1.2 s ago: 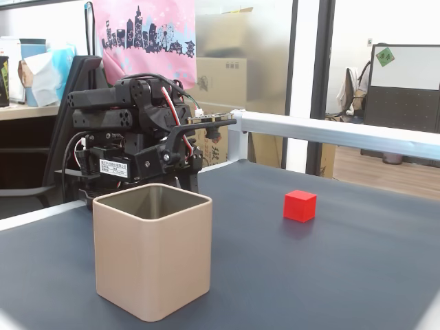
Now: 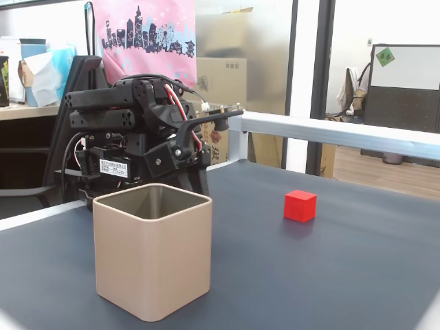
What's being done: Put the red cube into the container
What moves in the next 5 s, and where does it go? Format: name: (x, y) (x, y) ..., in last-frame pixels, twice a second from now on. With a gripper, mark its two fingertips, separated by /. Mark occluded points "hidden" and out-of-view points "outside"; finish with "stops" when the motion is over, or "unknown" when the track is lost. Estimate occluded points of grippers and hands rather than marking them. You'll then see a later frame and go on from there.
red cube: (300, 206) (300, 206) (300, 206) (300, 206) (300, 206) (300, 206) (300, 206) (300, 206) (300, 206) (299, 195) (288, 163)
black robot gripper: (203, 220)/(208, 217) (227, 196)/(232, 194) (249, 162)/(254, 160) (264, 162)/(279, 154) (277, 185)/(299, 161) (290, 200)/(313, 177) (294, 210)/(317, 186) (294, 210)/(314, 187) (290, 210)/(304, 196) (288, 197)/(301, 189) (273, 164)/(292, 157)

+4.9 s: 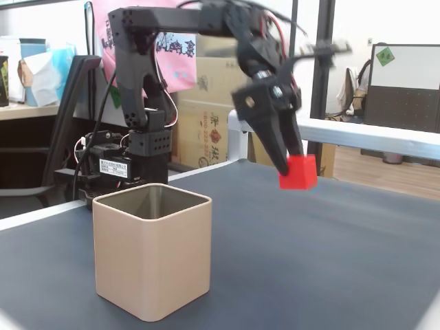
red cube: (298, 172) (235, 153) (172, 155) (156, 174) (153, 179) hidden hidden hidden hidden hidden hidden
black robot gripper: (285, 174)/(300, 167) (216, 154)/(247, 146) (148, 155)/(193, 147) (133, 172)/(180, 168) (131, 177)/(193, 170) (132, 177)/(220, 158) (151, 170)/(221, 153) (191, 165)/(208, 167) (207, 192)/(219, 191) (216, 215)/(222, 212) (195, 221)/(200, 219)

